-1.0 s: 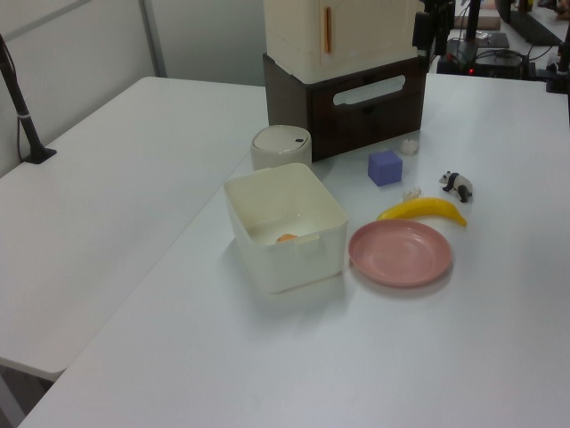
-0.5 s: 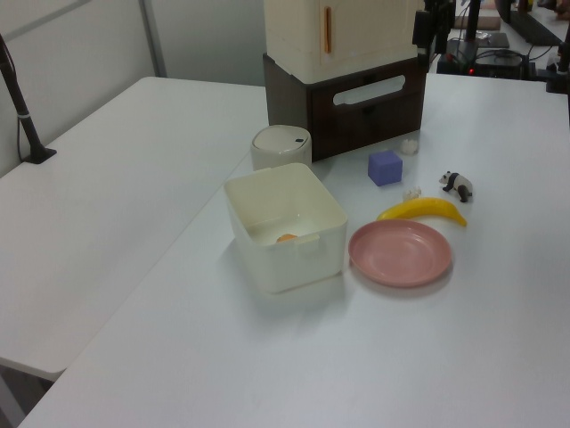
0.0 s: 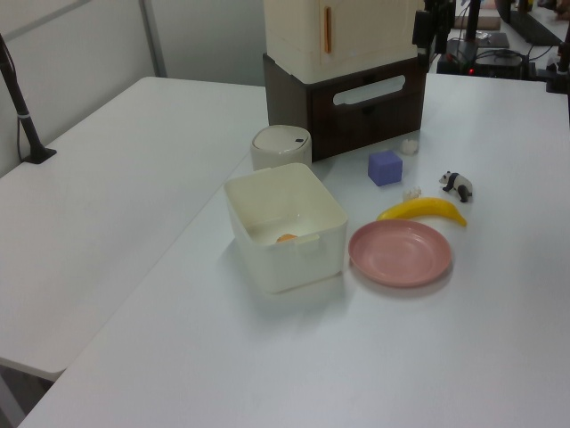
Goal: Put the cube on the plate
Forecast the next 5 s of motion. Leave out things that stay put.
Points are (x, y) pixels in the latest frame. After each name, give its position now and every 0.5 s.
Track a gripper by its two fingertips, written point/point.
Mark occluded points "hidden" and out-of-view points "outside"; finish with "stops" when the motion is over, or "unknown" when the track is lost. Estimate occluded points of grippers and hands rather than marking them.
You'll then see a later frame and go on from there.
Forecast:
gripper: (439, 54)/(422, 66) (440, 51)/(423, 62) (442, 45)/(425, 57) (444, 46)/(426, 58) (444, 45)/(427, 57) (445, 46)/(431, 59) (444, 51)/(432, 67) (428, 65)/(417, 84) (407, 97)/(396, 118) (406, 125)/(396, 147) (403, 145)/(382, 164)

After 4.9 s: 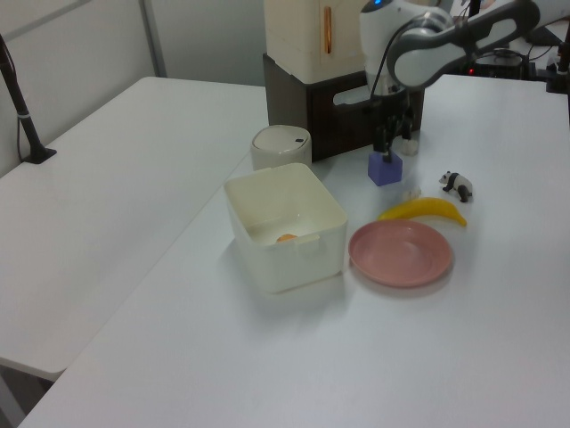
purple cube: (386, 168) (386, 168) (388, 166) (387, 156) (388, 151) (393, 169) (407, 209) (411, 245) (411, 259) stops
gripper: (407, 139)/(389, 161) (402, 152)/(374, 167) (408, 167)/(383, 179) (404, 166)/(385, 173) (401, 149)/(382, 158) (412, 171)/(394, 184) (431, 208)/(410, 226) (434, 196)/(403, 222) (438, 121)/(408, 144) (460, 46)/(440, 62) (462, 29)/(440, 41)

